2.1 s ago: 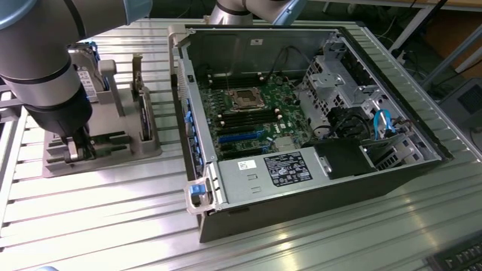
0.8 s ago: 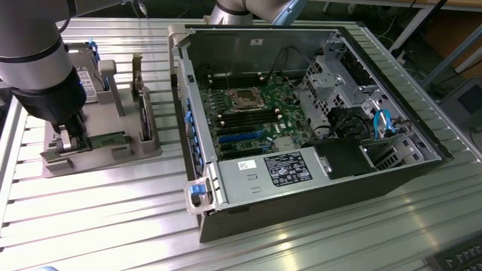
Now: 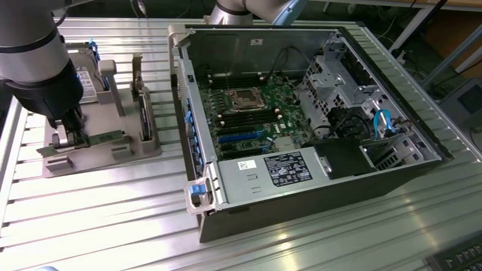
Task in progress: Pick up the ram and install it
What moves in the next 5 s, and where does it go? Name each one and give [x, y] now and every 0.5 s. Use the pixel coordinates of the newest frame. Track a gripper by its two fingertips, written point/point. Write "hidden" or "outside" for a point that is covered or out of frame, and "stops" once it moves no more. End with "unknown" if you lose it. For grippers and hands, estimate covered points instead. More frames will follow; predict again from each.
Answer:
green RAM stick: [81, 144] [77, 139] [73, 134] [70, 128] [66, 123] [64, 121] [64, 120] [64, 120] [64, 120] [60, 114] [55, 106]
black robot gripper: [81, 146]/[81, 142] [78, 141]/[77, 136] [75, 136]/[74, 131] [72, 131]/[71, 126] [68, 126]/[68, 121] [67, 123]/[66, 118] [66, 123]/[65, 118] [66, 123]/[65, 118] [66, 123]/[65, 118] [61, 116]/[61, 112] [57, 108]/[57, 104]

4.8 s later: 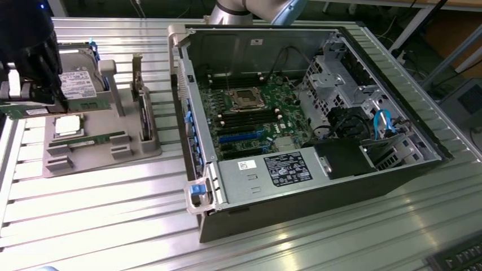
green RAM stick: [55, 108] [55, 103] [61, 101] [70, 100] [79, 97] [88, 94] [100, 91] [113, 88] [125, 85] [138, 83] [156, 81]
black robot gripper: [57, 110]/[57, 105] [57, 106]/[57, 101] [62, 103]/[62, 99] [72, 102]/[71, 97] [80, 99]/[80, 95] [89, 96]/[89, 91] [102, 92]/[101, 88] [114, 89]/[114, 85] [126, 87]/[125, 82] [139, 85]/[138, 80] [156, 82]/[156, 78]

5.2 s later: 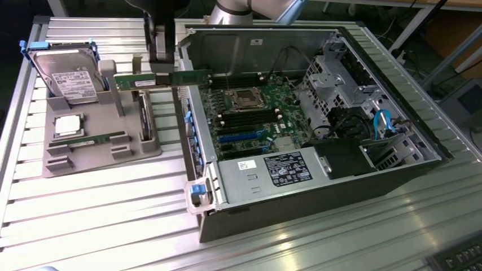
green RAM stick: [163, 80] [174, 79] [186, 77] [203, 75] [216, 74] [232, 73] [248, 71] [264, 69] [269, 68] [274, 68] [278, 68]
black robot gripper: [163, 81]/[163, 77] [176, 80]/[175, 76] [189, 79]/[188, 74] [205, 77]/[204, 72] [218, 75]/[218, 71] [234, 74]/[234, 69] [251, 72]/[251, 67] [268, 70]/[268, 66] [273, 70]/[273, 65] [278, 70]/[278, 65] [283, 69]/[283, 65]

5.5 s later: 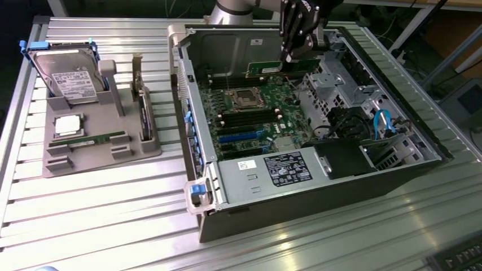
green RAM stick: [283, 68] [281, 63] [278, 59] [277, 60] [275, 63] [274, 66] [272, 70] [270, 75] [267, 81] [265, 86] [262, 91]
black robot gripper: [288, 69]/[288, 65] [285, 65]/[285, 60] [282, 60]/[282, 56] [279, 62]/[279, 57] [277, 64]/[277, 60] [275, 67]/[275, 63] [273, 70]/[273, 66] [271, 76]/[271, 72] [268, 81]/[268, 77] [266, 87]/[266, 83] [264, 92]/[264, 88]

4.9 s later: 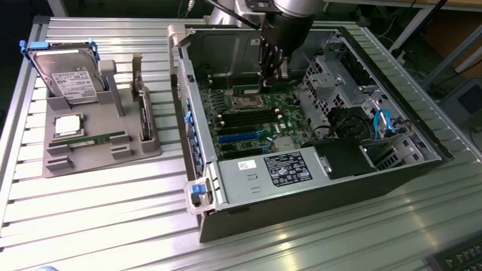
green RAM stick: [263, 90] [260, 95] [259, 98] [258, 99] [257, 101] [255, 104] [254, 107] [252, 110] [251, 112] stops
black robot gripper: [264, 91]/[264, 87] [262, 96]/[262, 92] [261, 98]/[261, 95] [261, 99]/[261, 96] [260, 102]/[260, 98] [258, 105]/[258, 101] [257, 108]/[257, 104] [255, 111]/[255, 107] [255, 113]/[255, 109] stops

